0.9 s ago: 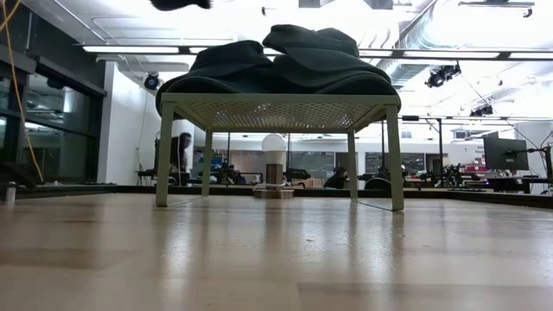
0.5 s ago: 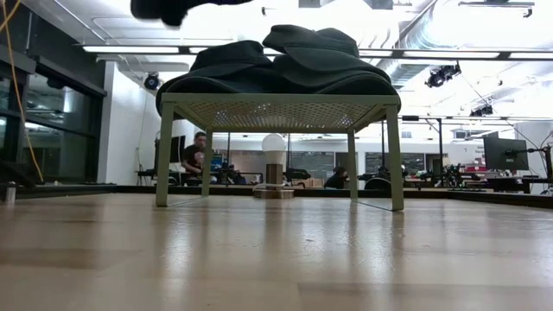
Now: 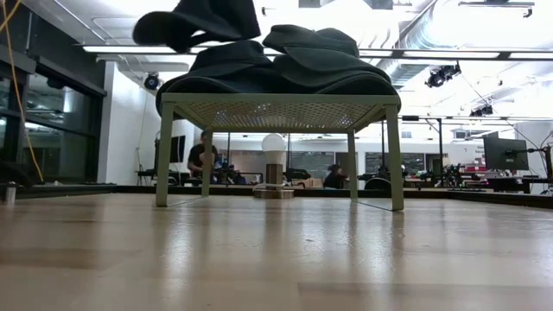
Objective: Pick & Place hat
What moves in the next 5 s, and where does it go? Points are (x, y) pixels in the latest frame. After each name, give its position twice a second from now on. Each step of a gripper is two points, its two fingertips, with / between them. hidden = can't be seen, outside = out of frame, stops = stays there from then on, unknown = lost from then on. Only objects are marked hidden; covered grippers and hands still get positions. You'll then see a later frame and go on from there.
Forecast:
dark baseball cap: (204, 19) (220, 39) (228, 43) (231, 45) stops
robot's left gripper: outside (222, 2)/(222, 2) (244, 25)/(244, 25) (247, 31)/(252, 29) (243, 31)/(260, 24) (244, 28)/(262, 19) (244, 28)/(262, 19) (237, 18)/(255, 7) (227, 14)/(243, 4) outside outside

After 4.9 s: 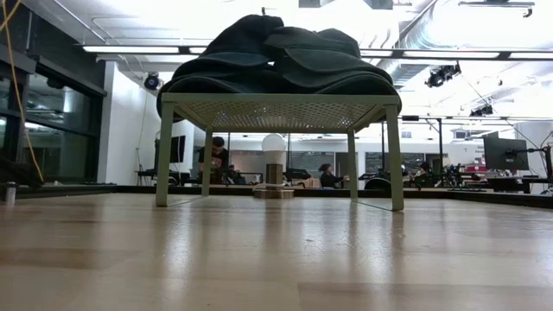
robot's left gripper: outside outside (158, 27)/(137, 5) (143, 39)/(120, 17) (151, 81)/(133, 65) (143, 86)/(127, 76) (144, 100)/(131, 93) (140, 87)/(125, 80) (140, 83)/(126, 75) stops
robot's right gripper: outside outside outside/(430, 17) (455, 31)/(440, 48) (444, 63)/(432, 77) (441, 80)/(429, 92) (440, 92)/(428, 102) (447, 90)/(433, 100) (445, 91)/(432, 100) (429, 89)/(422, 96) (429, 88)/(422, 95)

